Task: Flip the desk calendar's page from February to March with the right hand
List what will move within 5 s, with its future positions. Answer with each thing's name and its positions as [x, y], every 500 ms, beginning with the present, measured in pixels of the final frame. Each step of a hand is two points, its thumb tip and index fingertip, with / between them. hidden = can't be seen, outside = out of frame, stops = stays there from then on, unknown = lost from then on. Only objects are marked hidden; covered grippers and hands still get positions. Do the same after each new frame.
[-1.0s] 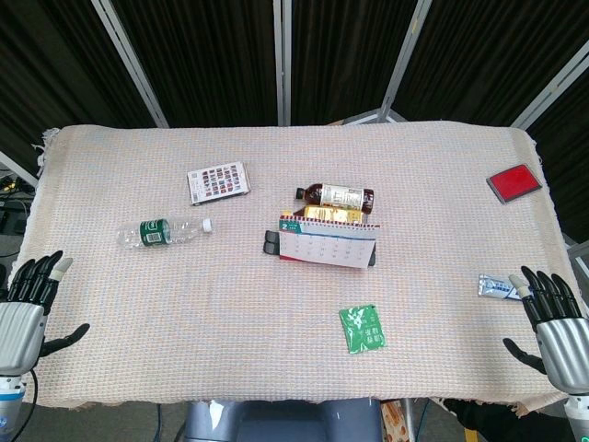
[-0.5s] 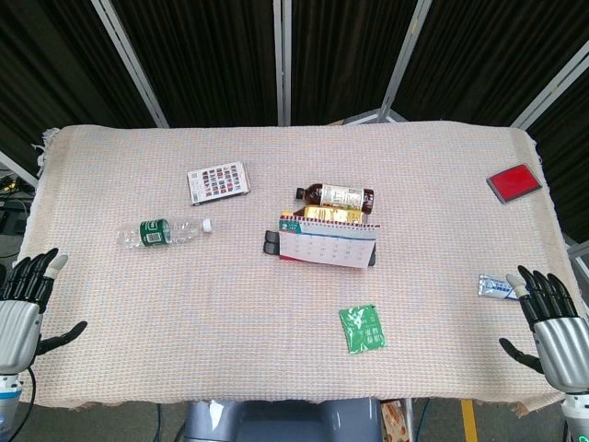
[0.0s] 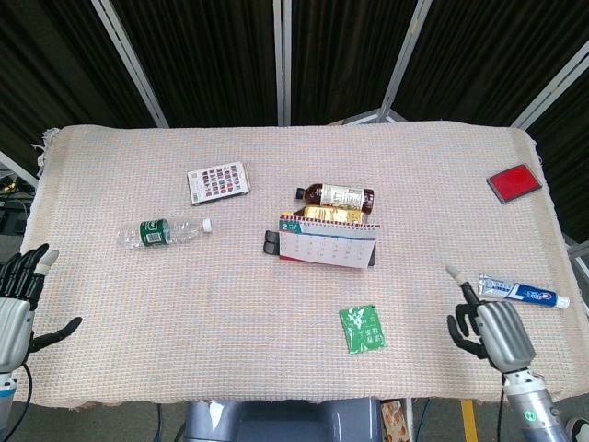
spiral-bound desk calendar: [327, 241] [327, 241] [327, 241] [327, 241] [327, 241] [324, 241] [323, 240] [329, 225] [331, 212] [328, 227] [328, 231]
left robot hand: [80, 320]/[56, 252] [68, 315]/[38, 248] [67, 315]/[36, 248] [70, 315]/[40, 248] [72, 316]/[43, 249] [71, 316]/[42, 248] [69, 315]/[39, 248] [70, 315]/[40, 248] [72, 314]/[42, 246] [74, 315]/[47, 247] [78, 317]/[55, 250]
right robot hand: [450, 318]/[448, 268] [369, 319]/[363, 278] [341, 310]/[348, 275] [346, 298]/[357, 265] [350, 293]/[360, 261] [336, 291]/[348, 257] [327, 285]/[336, 252] [360, 256]/[364, 216] [362, 251]/[372, 191] [368, 266]/[374, 204] [419, 292]/[425, 223]

